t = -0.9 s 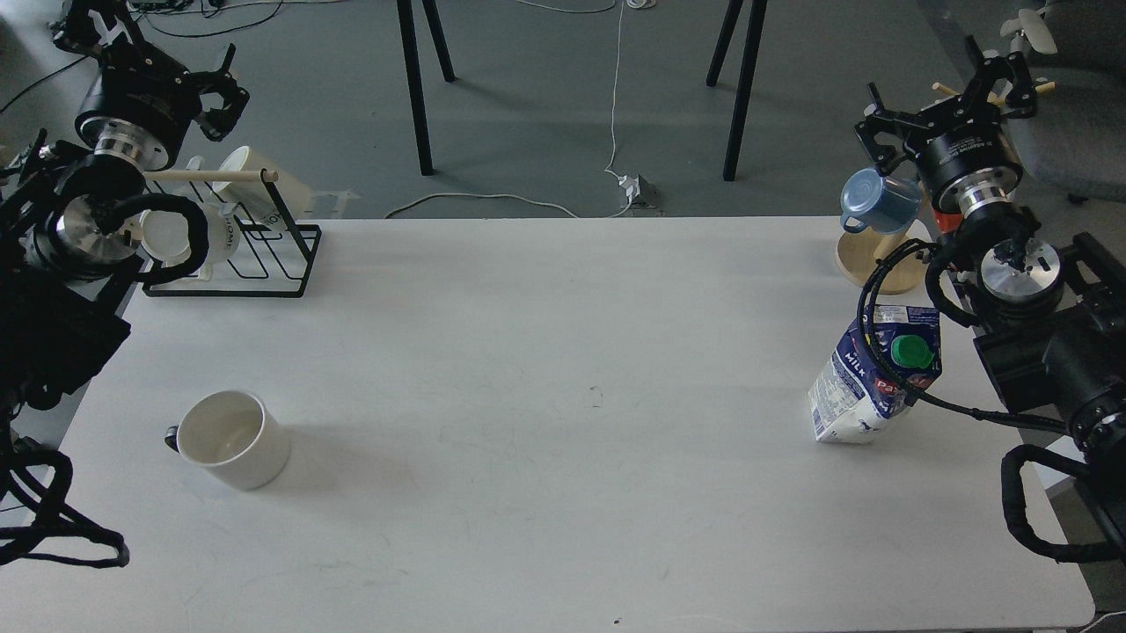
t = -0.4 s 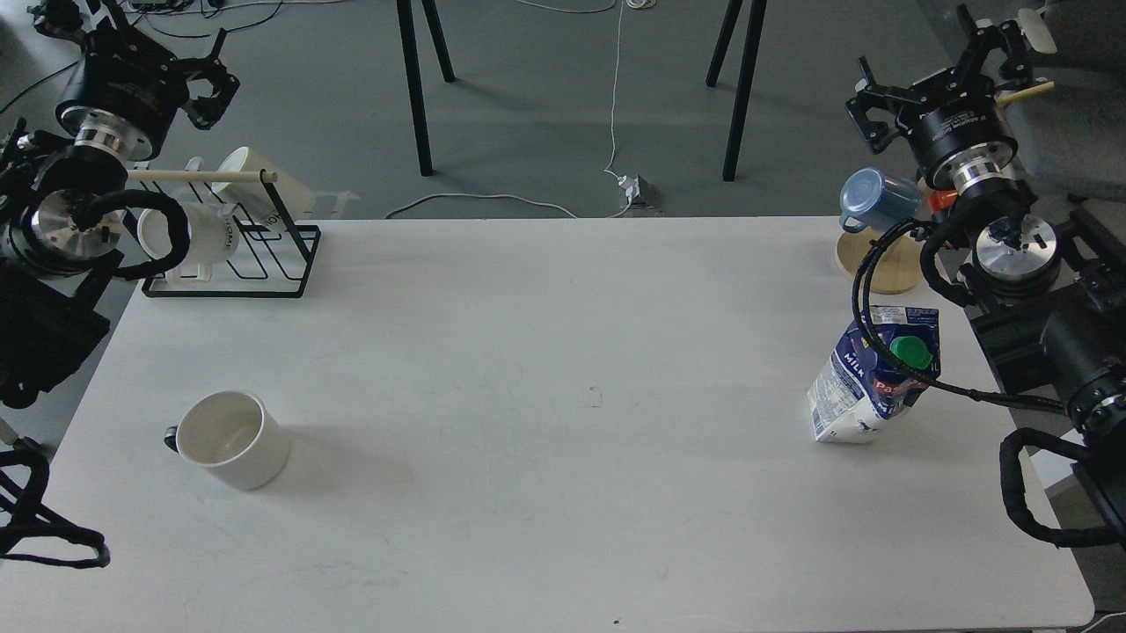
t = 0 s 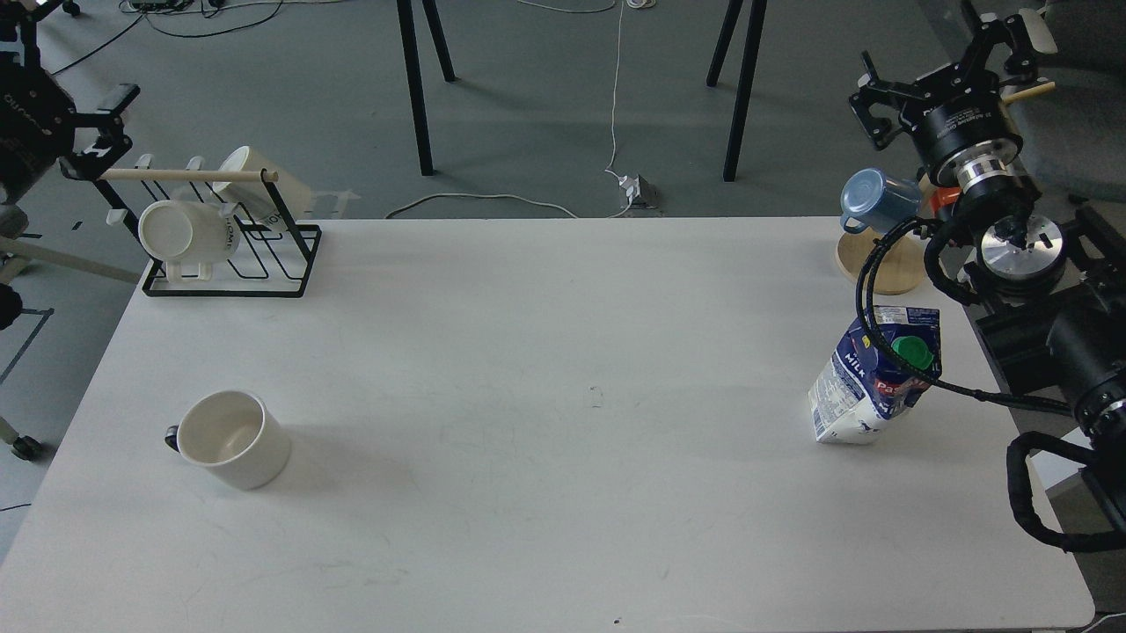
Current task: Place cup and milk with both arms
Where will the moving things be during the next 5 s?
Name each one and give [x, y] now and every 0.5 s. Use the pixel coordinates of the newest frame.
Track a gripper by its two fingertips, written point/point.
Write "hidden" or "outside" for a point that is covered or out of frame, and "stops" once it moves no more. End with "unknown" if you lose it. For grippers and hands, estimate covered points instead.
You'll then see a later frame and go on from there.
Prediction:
white mug with black handle: [232, 440] [232, 440] [232, 440] [232, 440] [238, 434] [414, 355] [597, 403] [629, 435] stops
robot's left gripper: [65, 27]/[128, 111] [154, 244]/[121, 284] [222, 406]/[175, 383] [226, 421]/[206, 409] [211, 413]/[211, 413] [372, 319]/[371, 319] [609, 384]/[607, 381] [621, 404]/[614, 393] [615, 391]/[587, 353] [524, 72]/[489, 110] outside/[289, 34]
robot's right gripper: [945, 17]/[855, 62] [953, 13]/[862, 59] [972, 34]/[881, 78] [966, 38]/[875, 81] [978, 35]/[886, 78] [1003, 10]/[905, 59] outside/[938, 47] outside/[943, 44] [1045, 12]/[941, 61] outside/[1027, 166] [1070, 388]/[968, 403]

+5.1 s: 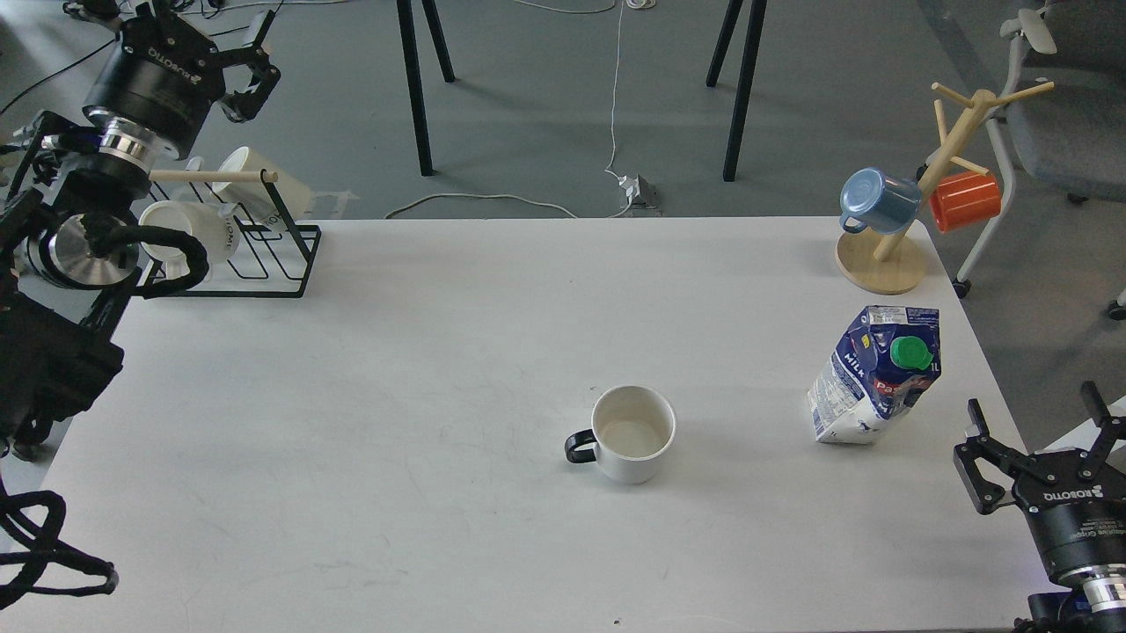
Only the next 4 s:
white mug with black handle: [628, 434] [628, 434] [628, 434] [628, 434] [619, 436] [606, 437] stops
blue and white milk carton with green cap: [874, 375] [874, 375] [872, 373] [867, 369] [789, 372] [709, 383] [690, 389] stops
robot's left gripper: outside/[250, 40] [112, 67]/[207, 118] [109, 82]/[202, 133] [91, 99]/[184, 148] [91, 97]/[182, 147] [76, 99]/[169, 150] [67, 96]/[161, 148] [70, 97]/[164, 149] [69, 83]/[164, 136]
robot's right gripper: [1055, 406]/[954, 419] [923, 427]/[839, 445] [914, 395]/[833, 409] [870, 371]/[834, 377] [780, 376]/[745, 386] [707, 384]/[670, 397] [730, 392]/[660, 417] [745, 426]/[677, 456] [951, 316]/[865, 357]

